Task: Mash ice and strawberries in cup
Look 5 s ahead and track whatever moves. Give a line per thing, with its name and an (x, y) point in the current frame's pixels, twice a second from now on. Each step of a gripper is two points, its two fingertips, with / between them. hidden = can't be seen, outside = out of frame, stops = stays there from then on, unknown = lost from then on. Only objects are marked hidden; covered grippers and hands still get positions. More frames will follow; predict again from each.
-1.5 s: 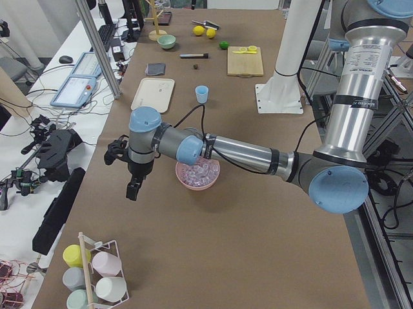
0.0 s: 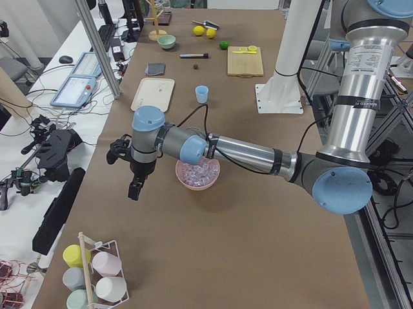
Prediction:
robot's left gripper: (133, 197)/(142, 178) (129, 192)/(139, 173) (130, 193)/(140, 174) (135, 189)/(145, 171) (146, 176)/(156, 158) (163, 162)/(174, 145) (179, 165)/(190, 150) (187, 169)/(199, 155) (189, 169)/(202, 157) (190, 172)/(201, 161) (190, 174)/(200, 165)

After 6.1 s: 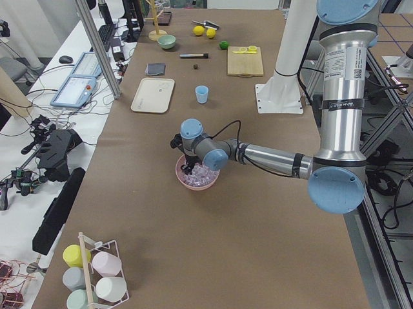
clear ice cube: (189, 171) (189, 171) (188, 171) (185, 169) (181, 158) (177, 134) (173, 109) (176, 91) (192, 88) hidden hidden
robot's left gripper: (190, 174)/(199, 165) (192, 174)/(201, 165) (195, 171)/(199, 167) (192, 169)/(195, 166) (182, 161)/(185, 158) (169, 133)/(172, 130) (169, 104)/(172, 101) (180, 90)/(182, 87) (195, 85)/(197, 82) (200, 88)/(202, 85) (201, 89)/(203, 86)

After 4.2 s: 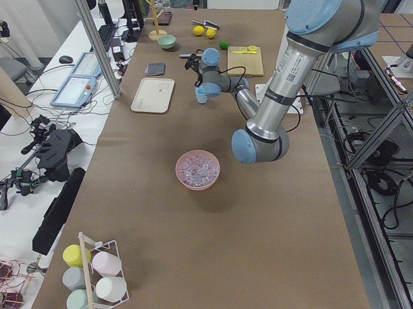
robot's left gripper: (198, 85)/(200, 82) (201, 89)/(203, 86) (200, 90)/(204, 83) (188, 92)/(196, 80) (170, 103)/(181, 91) (162, 125)/(175, 113) (169, 147)/(184, 136) (183, 167)/(199, 157) (190, 174)/(205, 164) (194, 171)/(206, 163) (190, 169)/(203, 162)
robot's right gripper: (194, 12)/(193, 7) (195, 12)/(194, 7) (196, 11)/(195, 6) (196, 11)/(195, 6) (198, 12)/(197, 8) (199, 14)/(197, 10) (200, 14)/(199, 10) stops

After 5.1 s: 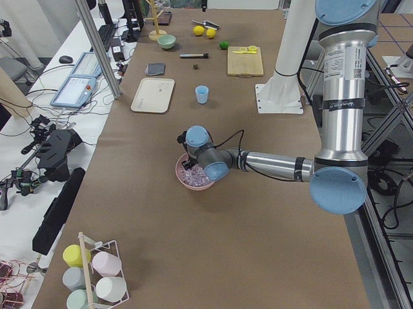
clear ice cube: (188, 173) (188, 173) (188, 173) (188, 173) (188, 173) (188, 173) (188, 173) (188, 171) (184, 166) (178, 155) (167, 131)
robot's left gripper: (190, 169)/(203, 162) (192, 171)/(204, 165) (192, 172)/(205, 165) (191, 173)/(207, 165) (193, 173)/(208, 165) (194, 174)/(208, 166) (195, 174)/(208, 166) (199, 172)/(205, 168) (197, 166)/(203, 162) (189, 157)/(195, 154) (178, 132)/(183, 128)

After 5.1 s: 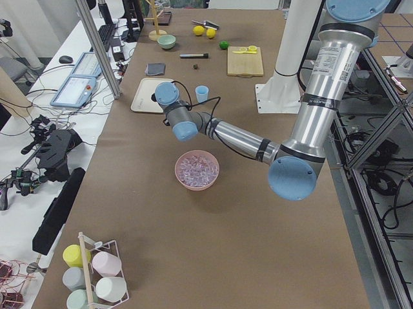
clear ice cube: (165, 124) (174, 109) (183, 93) (191, 86) (194, 87) hidden hidden hidden hidden hidden hidden
robot's left gripper: (177, 123)/(182, 119) (182, 98)/(186, 94) (189, 86)/(193, 82) (195, 84)/(198, 81) (200, 87)/(203, 83) (201, 88)/(204, 84) (200, 89)/(203, 86) (192, 89)/(201, 79) (180, 96)/(191, 85) (173, 119)/(187, 109) (171, 144)/(188, 136)

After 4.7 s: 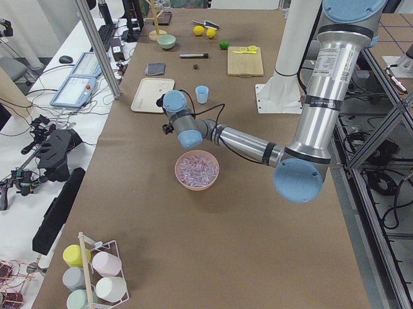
clear ice cube: (186, 169) (186, 169) (186, 169) (186, 169) (186, 169) (186, 169) (186, 169) (180, 163) (171, 153) (164, 142) (171, 115)
robot's left gripper: (171, 131)/(187, 121) (171, 154)/(187, 146) (174, 165)/(189, 159) (182, 170)/(195, 164) (188, 169)/(201, 163) (191, 169)/(203, 164) (194, 170)/(204, 166) (198, 169)/(203, 167) (192, 164)/(197, 161) (177, 143)/(182, 141) (174, 106)/(178, 103)

